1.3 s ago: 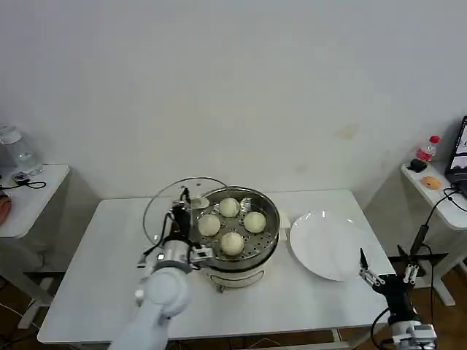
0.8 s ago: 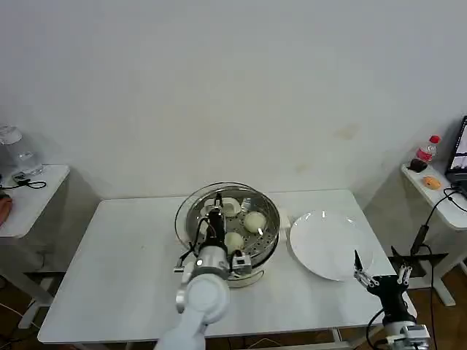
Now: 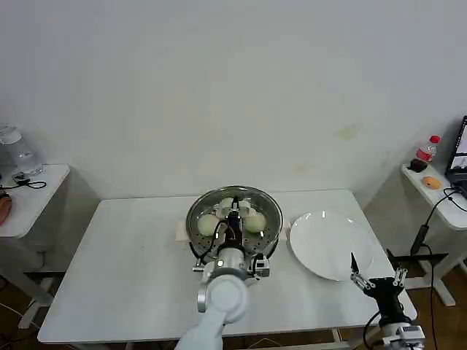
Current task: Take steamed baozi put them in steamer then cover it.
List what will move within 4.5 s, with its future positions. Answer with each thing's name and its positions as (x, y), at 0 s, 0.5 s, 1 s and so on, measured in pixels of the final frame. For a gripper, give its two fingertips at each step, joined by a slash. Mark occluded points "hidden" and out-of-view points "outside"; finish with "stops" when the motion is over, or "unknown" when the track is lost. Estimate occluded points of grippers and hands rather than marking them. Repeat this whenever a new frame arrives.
robot's left gripper: (242, 200)/(242, 200) (240, 201)/(240, 201) (238, 200)/(238, 200) (237, 191)/(239, 210) (237, 195)/(240, 214) (217, 195)/(230, 214) (137, 222)/(172, 229) (113, 270)/(148, 268) (114, 289)/(148, 285) (118, 292)/(150, 288)
robot's right gripper: (355, 250)/(386, 247) (353, 251)/(384, 248) (350, 251)/(380, 248) (349, 252)/(379, 248) (349, 253)/(379, 249) (348, 256)/(378, 252) (343, 261)/(372, 256) (337, 273)/(365, 267) (331, 278)/(359, 272) (324, 283)/(351, 275)

